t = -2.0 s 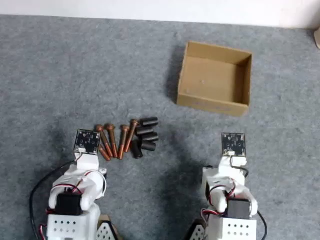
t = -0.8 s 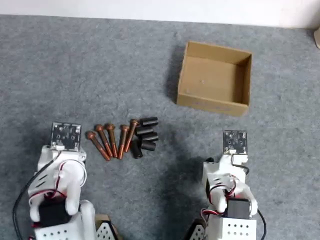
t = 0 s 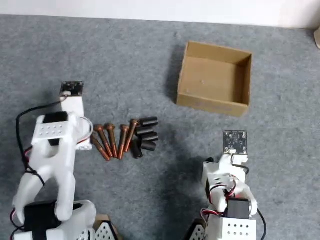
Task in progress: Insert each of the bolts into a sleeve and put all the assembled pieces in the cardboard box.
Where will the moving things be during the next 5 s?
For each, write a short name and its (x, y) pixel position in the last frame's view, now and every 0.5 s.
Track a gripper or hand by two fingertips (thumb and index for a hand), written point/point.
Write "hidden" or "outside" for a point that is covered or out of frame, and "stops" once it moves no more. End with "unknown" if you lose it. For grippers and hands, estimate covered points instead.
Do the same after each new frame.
left gripper: (76, 141)/(81, 141) (69, 146)/(74, 145) (62, 148)/(67, 147) (59, 149)/(65, 148) stops
right gripper: (220, 164)/(225, 164) (206, 165)/(212, 163) (166, 164)/(173, 158) (148, 161)/(156, 152) (145, 156)/(155, 144) (143, 152)/(155, 138) (143, 154)/(157, 137) (143, 154)/(159, 136) (142, 153)/(159, 134) (141, 152)/(159, 133) (141, 152)/(155, 137)

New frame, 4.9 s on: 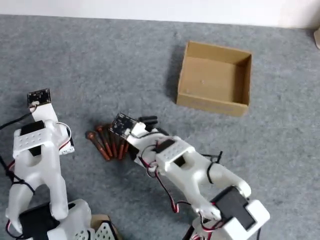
right gripper: (141, 152)/(155, 137) (140, 152)/(152, 139) (141, 152)/(150, 141) (144, 151)/(152, 142) (159, 142)/(166, 136) (176, 131)/(184, 127) (176, 144)/(186, 131) (166, 156)/(178, 141) (166, 158)/(178, 142) (170, 159)/(179, 144) (172, 160)/(178, 146)

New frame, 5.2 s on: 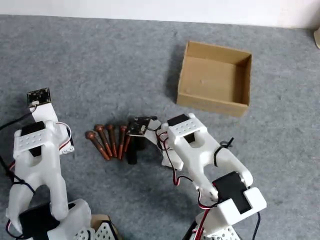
copper bolt: (98, 145) (98, 145) (98, 145) (98, 145) (98, 145) (98, 145) (98, 145) (99, 149) hidden (109, 112) (113, 101)
left gripper: (58, 149)/(63, 149) (58, 149)/(63, 149) (60, 148)/(65, 148) (70, 147)/(75, 145) (87, 146)/(94, 143) (86, 146)/(102, 137) (90, 148)/(102, 140) (92, 148)/(101, 143) (95, 133)/(102, 131) (102, 112)/(112, 111) (107, 101)/(119, 98)
right gripper: (173, 160)/(178, 147) (171, 159)/(177, 148) (172, 156)/(179, 147) (177, 158)/(185, 150) (186, 167)/(195, 161) (184, 164)/(193, 158) (184, 164)/(193, 158) (184, 164)/(193, 158) (184, 165)/(193, 159) (174, 158)/(182, 152) (156, 146)/(165, 141)

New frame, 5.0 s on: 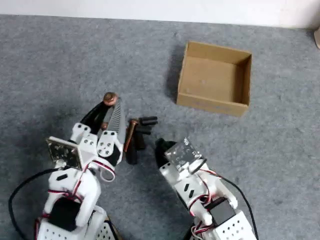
copper bolt: (113, 101) (124, 106) (142, 115) (143, 115) (150, 122) (152, 126) (154, 130) (158, 133) (165, 134) (172, 136) (187, 119)
black sleeve: (161, 145) (156, 134) (157, 134) (158, 134) (159, 134) (158, 134) (157, 134) (160, 135) (166, 136) (173, 138) hidden
left gripper: (107, 101)/(119, 98) (115, 101)/(126, 97) (136, 110)/(145, 106) (135, 110)/(146, 106) (143, 117)/(153, 113) (146, 123)/(159, 122) (146, 127)/(171, 138) (139, 125)/(167, 141) (121, 115)/(139, 124) (104, 105)/(112, 106) (97, 101)/(100, 99)
right gripper: (156, 146)/(165, 141) (149, 137)/(161, 128) (150, 136)/(162, 127) (150, 136)/(163, 128) (151, 137)/(163, 128) (151, 138)/(163, 128) (151, 138)/(163, 128) (154, 138)/(166, 129) (160, 139)/(172, 130) (166, 139)/(179, 131) (181, 119)/(193, 113)

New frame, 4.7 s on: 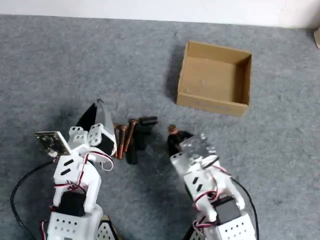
copper bolt: (175, 137) (195, 107) (214, 76) hidden hidden (230, 88) hidden hidden (235, 86) stops
black sleeve: (175, 139) hidden hidden hidden hidden hidden (235, 81) stops
left gripper: (97, 101)/(101, 99) (97, 101)/(100, 99) (97, 101)/(100, 99) (97, 101)/(100, 99) (97, 101)/(100, 99) (97, 101)/(100, 99) (90, 101)/(94, 99) (84, 100)/(88, 98) (77, 101)/(80, 99) (65, 106)/(69, 104) (65, 106)/(69, 104)
right gripper: (169, 139)/(182, 132) (189, 106)/(201, 101) (209, 73)/(220, 70) (210, 90)/(226, 85) (212, 85)/(229, 79) (210, 60)/(228, 57) (180, 77)/(197, 69) (160, 109)/(173, 98) (147, 135)/(156, 121) (143, 131)/(152, 115) (143, 129)/(151, 114)
human hand: outside outside (292, 239)/(286, 233) (285, 239)/(277, 239) outside outside outside outside outside outside outside

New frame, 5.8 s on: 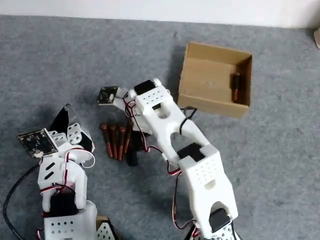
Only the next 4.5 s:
left gripper: (65, 106)/(69, 104) (65, 106)/(69, 104) (65, 106)/(69, 104) (65, 106)/(69, 104) (65, 106)/(69, 104) (74, 108)/(78, 106) (89, 113)/(94, 110) (92, 117)/(98, 115) (96, 122)/(102, 121) (97, 131)/(106, 129)
right gripper: (142, 126)/(150, 113) (143, 125)/(151, 114) (144, 125)/(152, 114) (145, 123)/(152, 114) (144, 118)/(151, 108) (166, 125)/(174, 117) (204, 140)/(214, 134) (202, 149)/(212, 143) (200, 158)/(210, 153) (198, 164)/(209, 159)

